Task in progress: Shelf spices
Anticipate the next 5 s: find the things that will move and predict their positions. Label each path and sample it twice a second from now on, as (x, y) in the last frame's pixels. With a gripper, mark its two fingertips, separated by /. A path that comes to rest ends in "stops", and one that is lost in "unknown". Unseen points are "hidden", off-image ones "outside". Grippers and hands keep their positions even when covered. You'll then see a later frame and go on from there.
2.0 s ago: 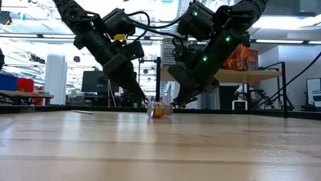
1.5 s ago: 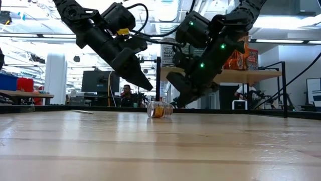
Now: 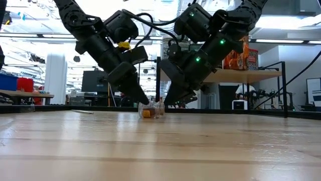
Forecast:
small glass spice jar: (151, 110) (152, 110) (151, 110) (149, 90) (146, 56) (144, 21) (147, 12) (151, 4) (156, 0) (161, 0) (162, 0)
robot's left gripper: (147, 101)/(147, 103) (157, 120)/(154, 124) (148, 128)/(146, 131) (146, 112)/(141, 114) (162, 43)/(159, 46) (154, 23)/(154, 31) (156, 10)/(157, 18) (159, 0)/(160, 8) (166, 5)/(167, 15) outside/(167, 9) outside/(168, 6)
robot's right gripper: (166, 103)/(166, 103) (166, 103)/(166, 103) (168, 106)/(169, 106) (184, 86)/(184, 86) (181, 34)/(181, 34) (169, 20)/(171, 23) outside/(165, 9) outside/(162, 7) outside/(160, 10) outside/(159, 8) outside/(158, 4)

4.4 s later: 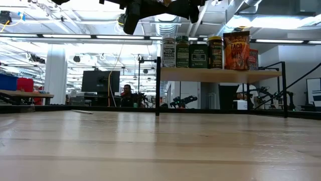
small glass spice jar: (161, 0) (162, 0) (162, 0) (162, 0) (162, 1) (176, 3) (226, 2) (251, 3) (275, 28) (276, 47) (271, 58)
robot's left gripper: outside/(167, 8) outside/(168, 7) outside/(168, 5) outside/(168, 6) outside/(168, 10) outside/(165, 14) outside/(159, 16) (153, 0)/(159, 16) (153, 0)/(159, 15) stops
robot's right gripper: outside/(159, 10) outside/(158, 4) outside/(158, 4) outside/(158, 3) outside/(158, 5) outside/(168, 8) outside/(220, 1) outside/(249, 5) (267, 27)/(274, 30) (268, 50)/(275, 51) (263, 60)/(269, 61)

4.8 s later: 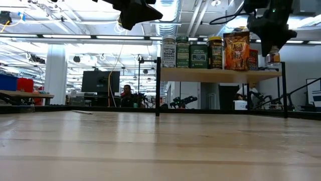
small glass spice jar: (273, 56) (269, 61) stops
robot's right gripper: (264, 57)/(271, 58) (261, 60)/(267, 61) (259, 56)/(266, 57) (257, 44)/(263, 44) (252, 58)/(255, 57) (257, 55)/(259, 55) (261, 46)/(263, 46) (244, 43)/(246, 44) (237, 43)/(239, 44) (247, 46)/(249, 46) (248, 47)/(248, 47)

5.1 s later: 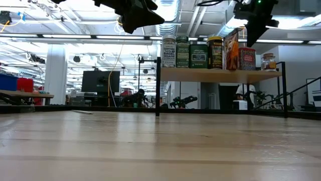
robot's right gripper: (248, 47)/(248, 47) (248, 50)/(248, 50) (247, 49)/(247, 49) (246, 48)/(247, 48) (248, 44)/(248, 44) (262, 39)/(263, 39) (275, 40)/(275, 41) (285, 51)/(285, 51) (277, 55)/(277, 55) (270, 57)/(270, 57) (273, 55)/(273, 55)

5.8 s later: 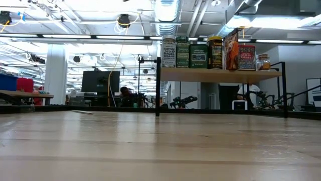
robot's right gripper: outside outside (239, 29)/(239, 30) (239, 35)/(239, 36) (238, 35)/(239, 36) (237, 37)/(238, 37) (236, 32)/(236, 32) outside outside outside outside

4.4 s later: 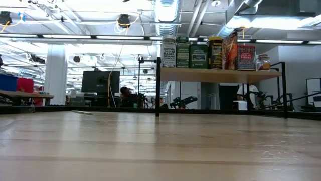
robot's left gripper: outside outside (105, 15)/(100, 5) (105, 27)/(100, 20) (102, 31)/(96, 23) (96, 12)/(87, 1) outside outside (91, 36)/(83, 28) (91, 52)/(86, 49) (91, 53)/(86, 50)
robot's right gripper: outside outside outside outside (270, 4)/(269, 6) (261, 22)/(259, 23) (262, 14)/(261, 16) outside (266, 16)/(264, 18) (260, 37)/(258, 38) (260, 38)/(258, 39)

